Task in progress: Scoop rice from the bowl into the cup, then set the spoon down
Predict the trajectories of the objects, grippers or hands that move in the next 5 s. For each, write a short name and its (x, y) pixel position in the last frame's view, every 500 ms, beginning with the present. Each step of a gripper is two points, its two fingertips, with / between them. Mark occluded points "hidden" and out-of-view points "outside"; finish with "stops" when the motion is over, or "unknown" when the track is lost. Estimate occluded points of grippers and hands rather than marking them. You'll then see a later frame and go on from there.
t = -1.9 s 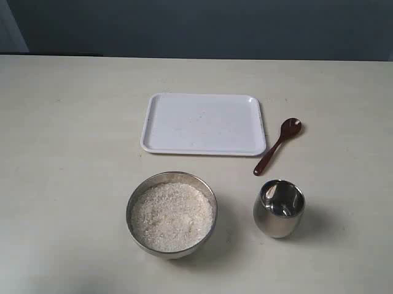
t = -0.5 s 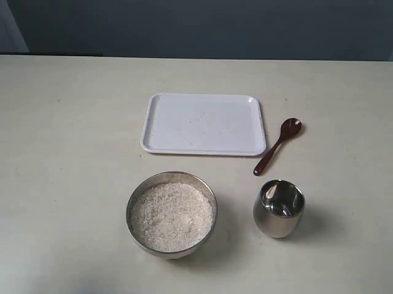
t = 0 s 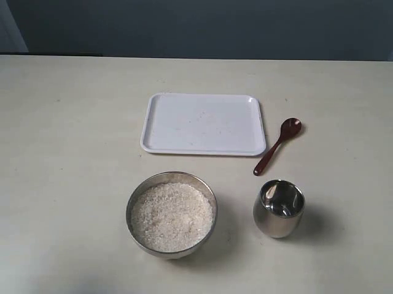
dark red wooden spoon: (279, 144) (279, 144) (279, 144) (279, 144) (279, 144) (279, 144) (279, 144) (279, 144) (279, 144) (279, 144) (268, 142)
robot's right gripper: outside outside outside (279, 61)/(283, 62) (257, 138)/(284, 139) (249, 169)/(276, 170) (245, 163)/(271, 166) (244, 168)/(270, 171) (250, 166)/(276, 170) (248, 171)/(273, 175) (253, 173)/(264, 175)

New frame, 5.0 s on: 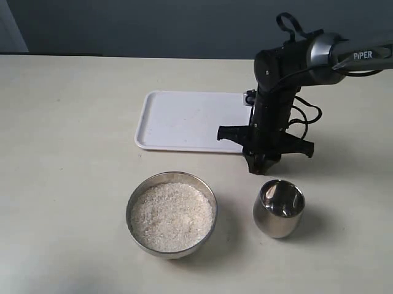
dark red wooden spoon: (268, 142) (292, 133) (292, 89) (255, 114) (222, 141) (206, 194) (209, 198) (203, 208) (196, 218) (193, 221) (193, 221)
robot's right gripper: (253, 173)/(264, 175) (289, 171)/(301, 171) (304, 125)/(315, 119) (266, 165)/(271, 153) (280, 160)/(280, 145) (273, 197)/(270, 182) (272, 189)/(268, 175) (261, 197)/(257, 183) (253, 209)/(249, 195) (252, 231)/(248, 216) (252, 230)/(248, 215)

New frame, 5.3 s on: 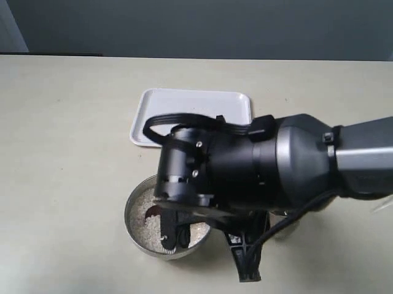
dark red wooden spoon: (194, 219) (196, 211) (193, 211) (209, 184) (208, 194) (237, 206) (264, 193) (297, 214) (322, 222) (327, 216) (331, 211)
robot's right gripper: (256, 226)/(254, 211) (261, 233)/(261, 218) (256, 240)/(257, 224) (266, 225)/(270, 211) (263, 242)/(268, 228) (290, 261)/(295, 246) (314, 245)/(321, 232) (350, 269)/(358, 256) (378, 277)/(386, 264) (387, 262)/outside (388, 265)/outside

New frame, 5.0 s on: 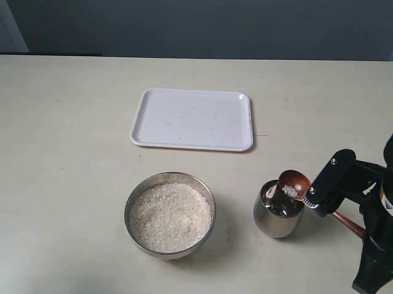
dark red wooden spoon: (331, 211) (334, 206) (337, 203) (334, 199) (327, 192) (324, 188) (323, 184) (294, 127) (258, 68) (204, 52) (207, 74)
robot's right gripper: (388, 265)/outside (392, 256)/outside outside outside (392, 225)/outside (392, 208)/outside (386, 226)/(391, 212) (338, 213)/(347, 201) (300, 114)/(310, 104) (237, 86)/(243, 78) (234, 126)/(239, 119)

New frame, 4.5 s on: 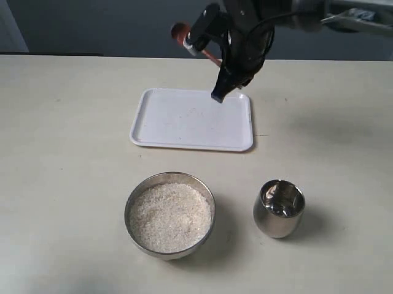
dark red wooden spoon: (204, 52) (207, 74) (210, 95) (211, 108) stops
robot's right gripper: (237, 86)/(243, 78) (234, 126)/(239, 119) (237, 132)/(244, 121) (231, 67)/(232, 67) (333, 86)/(334, 86) outside outside outside outside outside outside

